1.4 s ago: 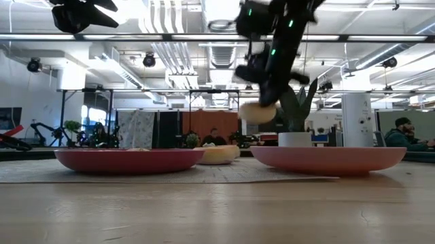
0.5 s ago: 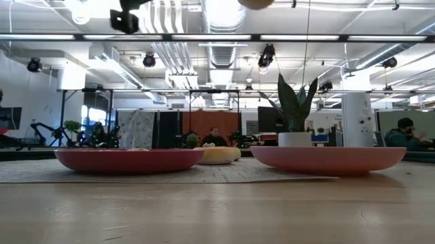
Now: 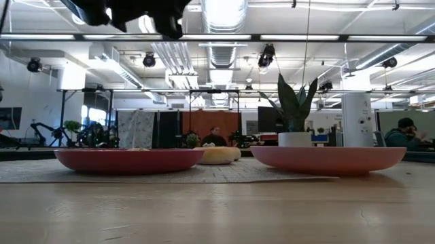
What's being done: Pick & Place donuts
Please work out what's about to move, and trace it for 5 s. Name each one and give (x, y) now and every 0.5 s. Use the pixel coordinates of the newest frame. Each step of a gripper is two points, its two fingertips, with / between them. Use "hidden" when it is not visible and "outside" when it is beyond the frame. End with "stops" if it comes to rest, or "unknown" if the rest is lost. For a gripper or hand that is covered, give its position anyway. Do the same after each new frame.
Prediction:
pink frosted donut with white drizzle: hidden hidden hidden (260, 23) (312, 64) (266, 34) (255, 28) (253, 27) (250, 29) (246, 39) (246, 41)
robot's left gripper: outside outside (232, 9)/outside outside (176, 52)/(177, 42) (204, 23)/(201, 25) (217, 19)/(211, 30) outside/(215, 1) outside (229, 8)/(224, 12) (237, 10)/(235, 13)
robot's right gripper: outside outside outside (259, 55)/(259, 55) (322, 71)/(323, 72) (273, 49)/(273, 50) (262, 31)/(263, 31) (260, 32)/(260, 32) (257, 40)/(257, 41) (253, 48)/(254, 49) (253, 52)/(253, 52)

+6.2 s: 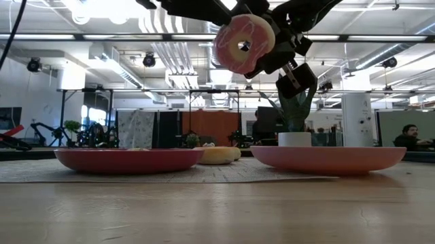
pink frosted donut with white drizzle: (244, 44) (245, 42) (245, 44) (245, 44) (244, 44) (243, 47) (237, 56) (240, 61) (254, 59) (266, 73) (282, 104)
robot's left gripper: (231, 20)/(228, 22) (229, 20)/(227, 21) (231, 28)/(228, 30) (233, 23)/(232, 23) (235, 27)/(233, 27) (238, 37)/(237, 38) (234, 42)/(234, 42) (229, 48)/(229, 47) (250, 46)/(251, 44) (263, 50)/(263, 48) (267, 111)/(268, 109)
robot's right gripper: (252, 53)/(253, 53) (253, 53)/(253, 53) (252, 55)/(252, 55) (252, 55)/(252, 55) (252, 55)/(252, 55) (249, 61)/(250, 61) (241, 48)/(251, 65) (268, 48)/(279, 62) (304, 27)/(311, 39) (329, 34)/(336, 46) (346, 55)/(354, 67)

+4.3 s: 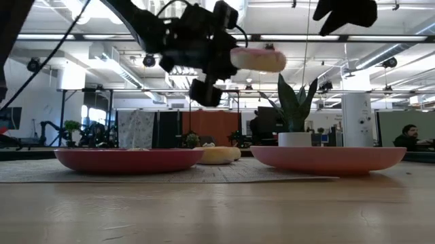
pink frosted donut with white drizzle: (258, 60) (276, 93) (290, 121) (297, 136) (293, 141) (287, 145) (279, 149) stops
light pink plate: (328, 159) (328, 159) (328, 159) (330, 159) (330, 159) (326, 159) (319, 159) stops
robot's left gripper: (252, 58)/(252, 56) (270, 91)/(270, 89) (283, 114)/(284, 112) (284, 140)/(285, 139) (292, 129)/(293, 127) (267, 148)/(271, 145) (258, 138)/(270, 130) (232, 102)/(239, 103) (206, 125)/(211, 125) (205, 135)/(213, 130) (211, 151)/(220, 145)
robot's right gripper: (315, 23)/(320, 35) (346, 55)/(354, 66) (338, 49)/(345, 61) (338, 48)/(345, 60) (338, 48)/(345, 60) (338, 49)/(345, 60) (338, 56)/(345, 67) (338, 57)/(345, 68) (343, 56)/(349, 68) (337, 58)/(344, 69) (335, 59)/(342, 69)

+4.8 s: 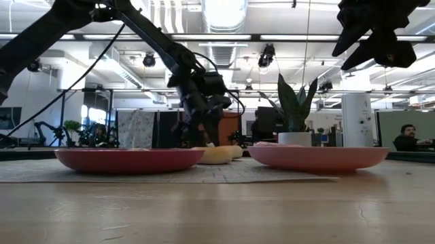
chocolate frosted donut: (227, 152) (232, 153) (236, 153) (234, 145) (249, 91) (255, 32) (269, 25) (279, 30) (301, 72) (322, 114) (334, 140)
robot's left gripper: (206, 152)/(214, 147) (218, 145)/(227, 139) (220, 152)/(229, 149) (221, 153)/(225, 152) (252, 83)/(252, 83) (250, 45)/(250, 45) (266, 39)/(266, 39) (275, 34)/(275, 34) (276, 71)/(282, 59) (219, 53)/(227, 48) (194, 49)/(202, 44)
robot's right gripper: (335, 59)/(342, 69) (335, 58)/(343, 69) (335, 59)/(343, 70) (336, 59)/(343, 70) (325, 47)/(330, 59) (294, 11)/(291, 21) (288, 14)/(281, 23) (287, 17)/(281, 26) (304, 36)/(303, 37) (335, 94)/(335, 94) (336, 140)/(339, 143)

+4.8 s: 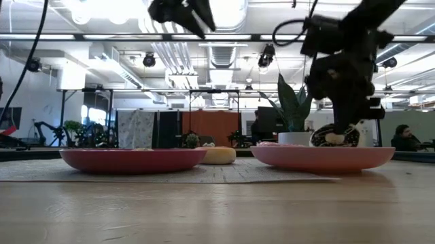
pale pink donut with dark drizzle: (215, 155) (215, 155) (215, 155) (216, 155) (220, 154) (224, 154) (236, 106) (243, 26) (249, 13) (255, 17) (273, 34)
dark red plate: (133, 161) (133, 161) (133, 161) (134, 161) (137, 161) (141, 161) (144, 161) stops
gray woven placemat: (156, 170) (156, 170) (156, 170) (157, 170) (160, 170) (164, 170) stops
robot's left gripper: (204, 37)/(213, 31) (184, 73)/(192, 70) (196, 106)/(203, 102) (196, 152)/(203, 148) (210, 147)/(216, 142) (212, 161)/(219, 157) (224, 134)/(224, 134) (246, 20)/(246, 20) (249, 21)/(249, 21) (252, 30)/(252, 29) (259, 38)/(259, 30)
robot's right gripper: (341, 136)/(341, 136) (326, 140)/(337, 148) (318, 121)/(333, 131) (313, 107)/(328, 118) (317, 109)/(332, 119) (317, 109)/(333, 119) (300, 87)/(310, 100) (277, 14)/(278, 30) (270, 6)/(265, 14) (265, 2)/(256, 9) (274, 13)/(273, 15)

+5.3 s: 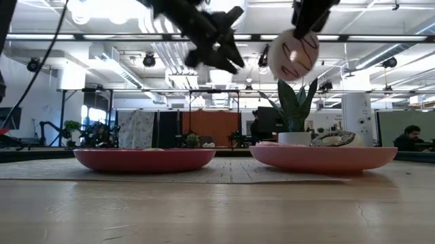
pale pink donut with dark drizzle: (293, 55) (335, 94) (339, 134) (337, 146) stops
robot's left gripper: (239, 71)/(245, 66) (223, 24)/(228, 21) (220, 25)/(225, 23) (218, 28)/(223, 26) (190, 46)/(194, 44) (144, 69)/(146, 65) (125, 60)/(123, 51) (111, 63)/(108, 53) (108, 70)/(105, 61) (116, 71)/(115, 62) (117, 73)/(117, 65)
robot's right gripper: (298, 38)/(297, 38) (327, 75)/(327, 77) (332, 121)/(333, 122) (324, 135)/(332, 143) (310, 84)/(310, 96) (346, 33)/(340, 49) (354, 20)/(346, 39) (351, 56)/(344, 73) (350, 57)/(343, 73) (347, 43)/(339, 61) (346, 47)/(338, 65)

